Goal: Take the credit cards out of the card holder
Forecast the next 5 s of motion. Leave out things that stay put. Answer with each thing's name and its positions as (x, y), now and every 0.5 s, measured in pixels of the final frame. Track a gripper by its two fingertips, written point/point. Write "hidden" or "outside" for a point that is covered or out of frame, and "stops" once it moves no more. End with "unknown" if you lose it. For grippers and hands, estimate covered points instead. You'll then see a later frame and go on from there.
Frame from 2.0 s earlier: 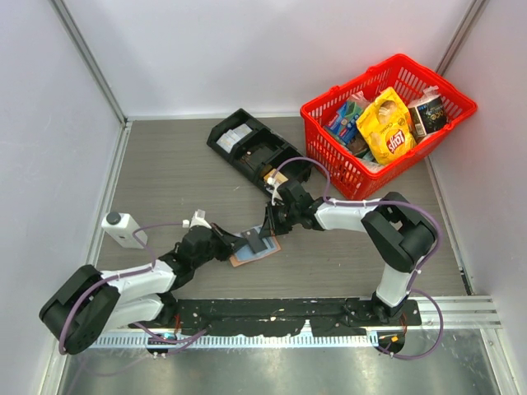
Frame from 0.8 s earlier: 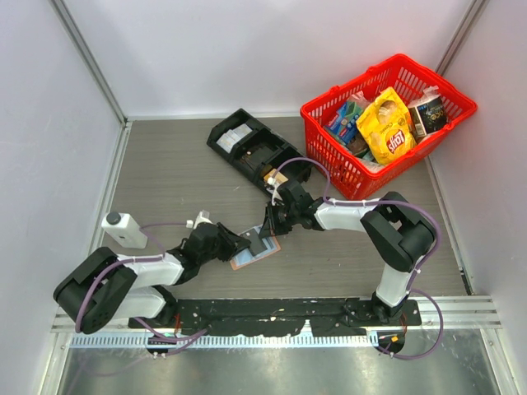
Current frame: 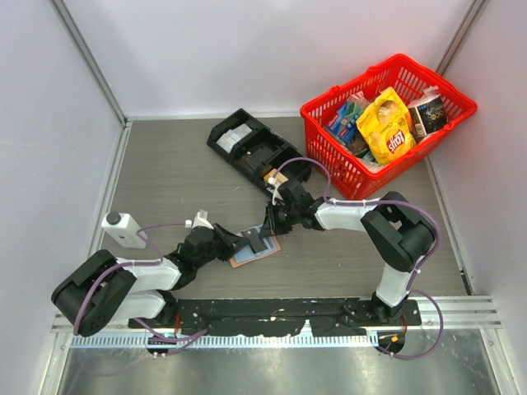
black credit card: (254, 241) (254, 241) (253, 242) (253, 242) (253, 242) (254, 241) (247, 242) (238, 238) (239, 206) (250, 164) (254, 155)
robot's left gripper: (248, 241)/(249, 240) (246, 240)/(246, 240) (243, 241)/(243, 240) (240, 246)/(244, 241) (245, 243)/(248, 240) (247, 241)/(247, 241) (242, 241)/(242, 241) (231, 240)/(231, 240) (232, 223)/(232, 223) (243, 160)/(243, 160) (250, 147)/(250, 147)
robot's right gripper: (261, 236)/(261, 236) (261, 236)/(262, 236) (262, 235)/(262, 235) (262, 235)/(262, 235) (262, 235)/(262, 235) (262, 235)/(262, 235) (262, 236)/(262, 236) (263, 235)/(263, 235) (270, 204)/(283, 203) (303, 191)/(323, 190) (316, 192)/(338, 192)

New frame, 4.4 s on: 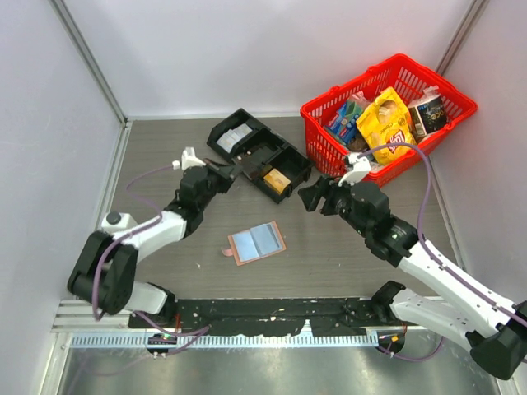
black credit card: (249, 165) (253, 156) (257, 149) (257, 152) stops
robot's left gripper: (241, 167)/(241, 167) (249, 147)/(249, 147) (251, 147)/(251, 147) (250, 152)/(250, 152) (248, 161)/(251, 154) (237, 158)/(244, 147) (243, 217)/(252, 212) (226, 245)/(236, 241) (230, 255)/(234, 254) (235, 255)/(238, 254) (238, 255)/(240, 254)
robot's right gripper: (300, 191)/(319, 189) (315, 192)/(337, 192) (318, 195)/(341, 194) (324, 197)/(347, 196) (326, 197)/(350, 197) (310, 205)/(333, 202) (279, 233)/(296, 230) (269, 240)/(279, 238) stops

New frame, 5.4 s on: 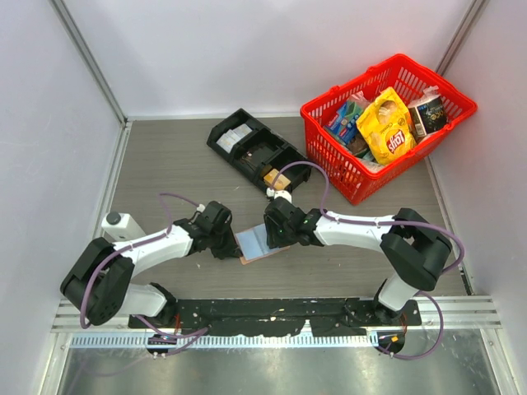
robot's left gripper: (239, 255)/(242, 254) (245, 254)/(247, 253) (239, 255)/(242, 253) (235, 252)/(241, 249) (240, 254)/(244, 252) (244, 254)/(247, 252) (241, 253)/(244, 251) (238, 249)/(242, 246) (252, 236)/(257, 232) (261, 237)/(266, 233) (262, 239)/(266, 235)
robot's right gripper: (268, 243)/(277, 241) (256, 246)/(262, 244) (255, 242)/(269, 236) (269, 236)/(286, 231) (273, 238)/(281, 235) (271, 240)/(275, 239) (246, 250)/(253, 246) (267, 229)/(278, 226) (280, 228)/(287, 226) (280, 232)/(286, 231) (277, 233)/(282, 232)

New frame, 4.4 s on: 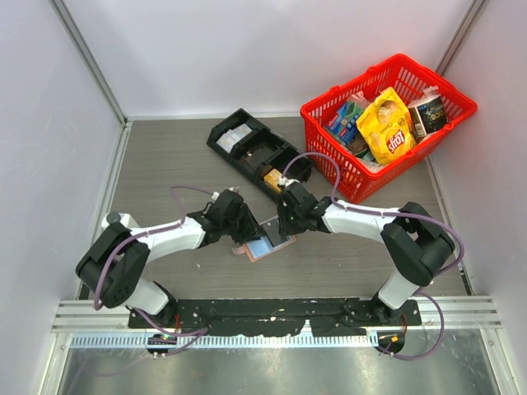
black credit card: (275, 233) (274, 234) (273, 234) (272, 235) (272, 234) (270, 235) (269, 236) (269, 236) (268, 237) (268, 237) (265, 239)
robot's left gripper: (260, 237)/(266, 234) (262, 238)/(267, 235) (263, 238)/(267, 234) (264, 236)/(266, 234) (267, 234)/(268, 233) (264, 237)/(264, 237) (260, 241)/(260, 241) (257, 245)/(259, 243) (253, 246)/(254, 245) stops
robot's right gripper: (280, 232)/(286, 230) (278, 233)/(282, 232) (277, 233)/(281, 232) (277, 233)/(281, 232) (277, 233)/(281, 232) (279, 232)/(279, 232) (278, 232)/(278, 232) (278, 234)/(283, 233) (273, 229)/(281, 227) (270, 232)/(276, 230) (269, 234)/(272, 234)

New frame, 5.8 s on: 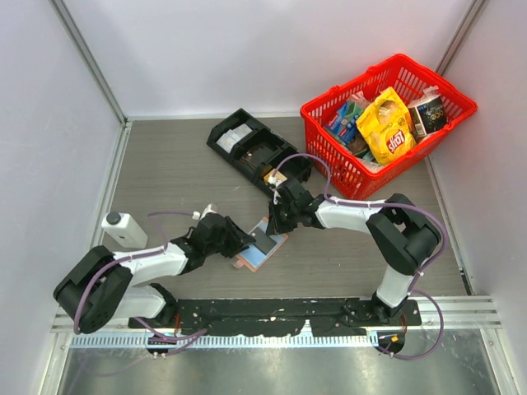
brown card holder with blue sleeves: (261, 244) (261, 244) (259, 243) (257, 242) (256, 241) (256, 240) (257, 239) (257, 240) (261, 240) (269, 237) (269, 237)
black credit card: (263, 241) (263, 240) (261, 239) (259, 238) (259, 237) (259, 236) (259, 235) (256, 238) (250, 242) (244, 235) (246, 209)
robot's left gripper: (248, 245)/(254, 239) (254, 243)/(258, 238) (251, 239)/(253, 237) (250, 236)/(252, 233) (251, 236)/(254, 232) (253, 234)/(255, 232) (255, 233)/(255, 233) (252, 236)/(252, 236) (244, 244)/(244, 244) (238, 237)/(238, 237) (245, 217)/(245, 217)
robot's right gripper: (268, 234)/(268, 234) (268, 233)/(268, 233) (266, 232)/(266, 232) (265, 231)/(265, 231) (265, 231)/(265, 231) (266, 231)/(266, 231) (266, 230)/(266, 230) (267, 229)/(267, 229) (274, 229)/(274, 229) (285, 224)/(297, 226) (303, 202)/(324, 202)

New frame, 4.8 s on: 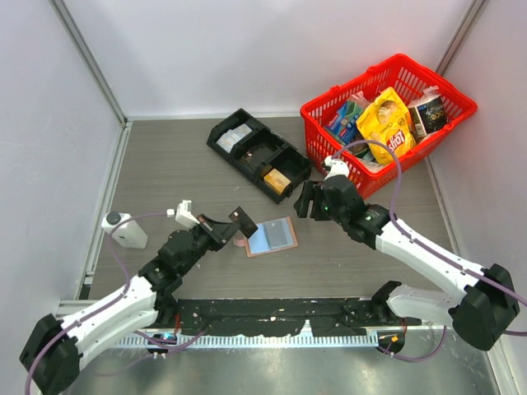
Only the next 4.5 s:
black credit card: (243, 222) (252, 178) (255, 156) (256, 149) (255, 153) stops
robot's left gripper: (238, 224)/(238, 224) (250, 181)/(250, 181) (253, 146)/(253, 146) (251, 150)/(251, 150) (253, 156)/(253, 156) (243, 162)/(250, 154) (226, 187)/(239, 181) (229, 239)/(243, 236) (238, 251)/(250, 248) (241, 251)/(248, 249)
robot's right gripper: (296, 205)/(316, 205) (314, 198)/(340, 197) (329, 195)/(355, 192) (329, 196)/(356, 192) (326, 198)/(352, 193) (317, 201)/(343, 196) (294, 216)/(316, 214) (285, 240)/(298, 239) (284, 239)/(293, 238) (284, 240)/(290, 239)

